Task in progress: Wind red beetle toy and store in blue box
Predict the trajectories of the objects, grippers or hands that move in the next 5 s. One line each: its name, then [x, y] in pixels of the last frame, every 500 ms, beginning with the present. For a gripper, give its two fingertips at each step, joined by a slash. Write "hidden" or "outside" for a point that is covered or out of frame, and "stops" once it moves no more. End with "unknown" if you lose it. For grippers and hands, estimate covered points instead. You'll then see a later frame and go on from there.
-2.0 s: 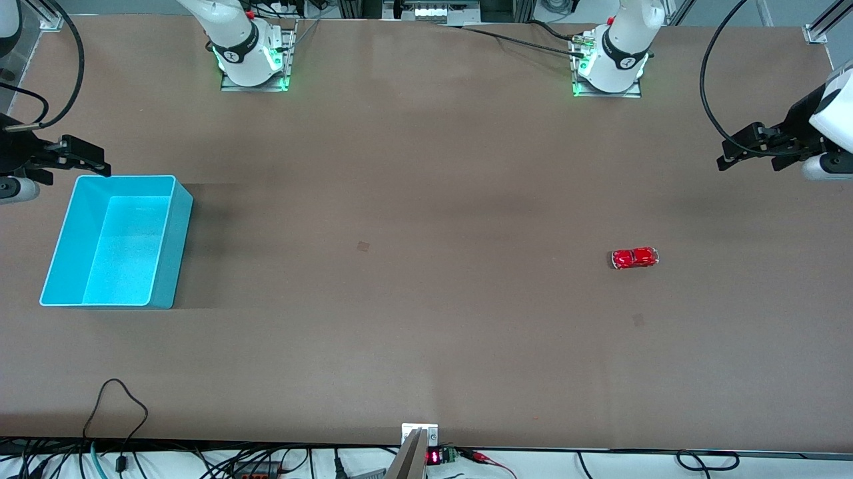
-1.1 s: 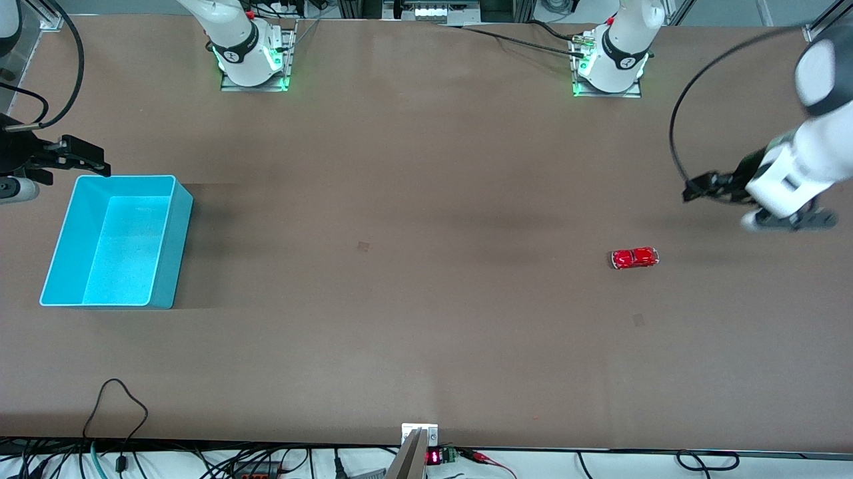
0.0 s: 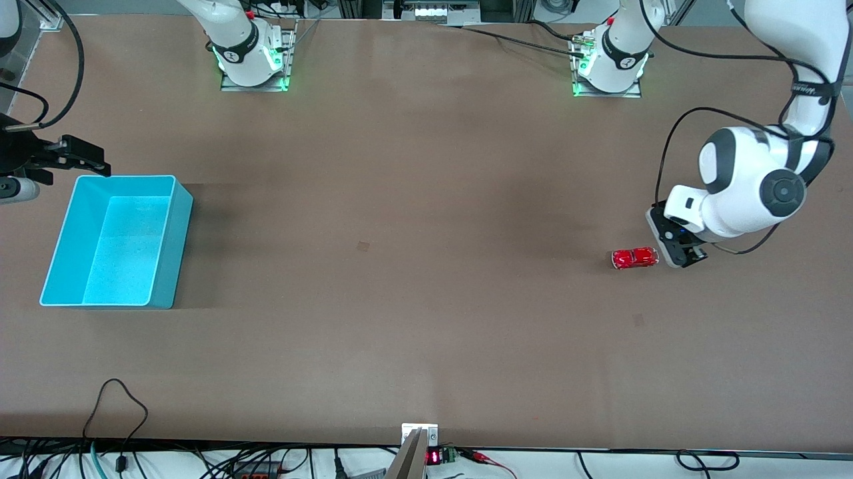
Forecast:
red beetle toy car: [634, 258] [634, 258] [634, 258] [634, 258] [634, 257] [634, 256] [635, 255] [641, 254] [679, 252] [677, 245] [589, 251]
robot's left gripper: [652, 222]/[668, 255] [650, 233]/[657, 268] [641, 238]/[647, 271] [638, 237]/[644, 266] [638, 245]/[641, 263] [638, 247]/[640, 262] [638, 247]/[640, 262] [640, 246]/[643, 262] [683, 245]/[686, 260] [698, 221]/[699, 254] [679, 205]/[670, 244]

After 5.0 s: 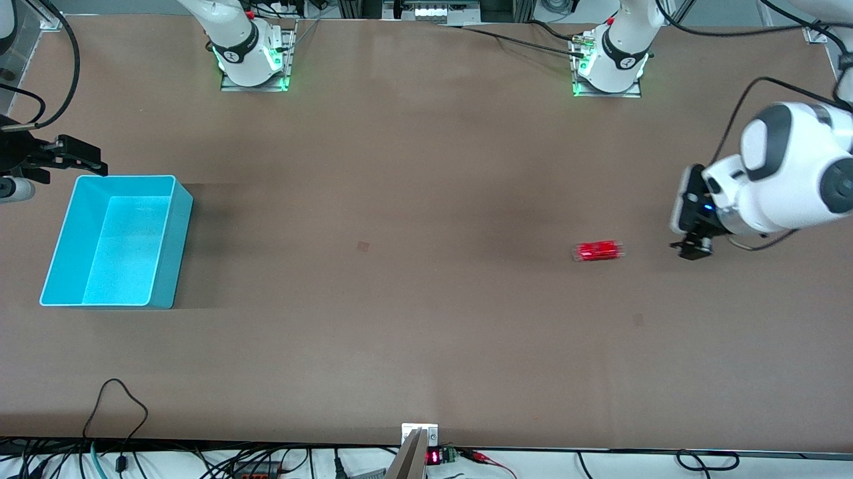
red beetle toy car: [598, 250] [427, 265] [259, 277] [205, 282] [205, 282] [205, 282] [205, 282] [205, 282] [208, 284] [165, 258] [139, 243]
robot's left gripper: [683, 206]/[674, 245] [630, 212]/[634, 253] [600, 223]/[630, 256] [649, 249]/[694, 265] [699, 227]/[748, 230] [718, 209]/[767, 209] [717, 203]/[767, 203] [715, 201]/[764, 202] stops
robot's right gripper: [51, 178]/[103, 171] [53, 179]/[105, 172] [87, 189]/[137, 178] [132, 193]/[175, 181] [162, 236]/[189, 205] [189, 273]/[203, 239] [197, 288]/[210, 254] [201, 293]/[212, 262] [203, 294]/[210, 278] [179, 259]/[196, 247] [93, 229]/[114, 228]

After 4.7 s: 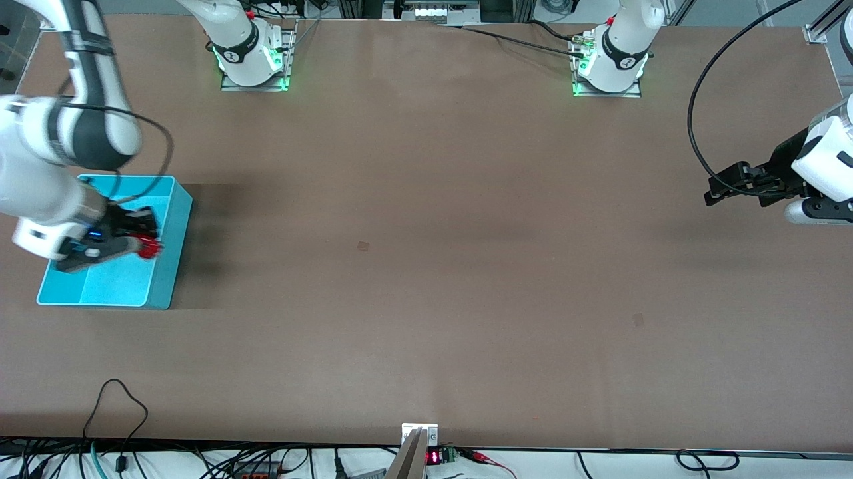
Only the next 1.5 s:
robot's right gripper: [135, 242]/[155, 235] [95, 233]/[115, 233] [121, 242]/[140, 243] [80, 242]/[121, 242]

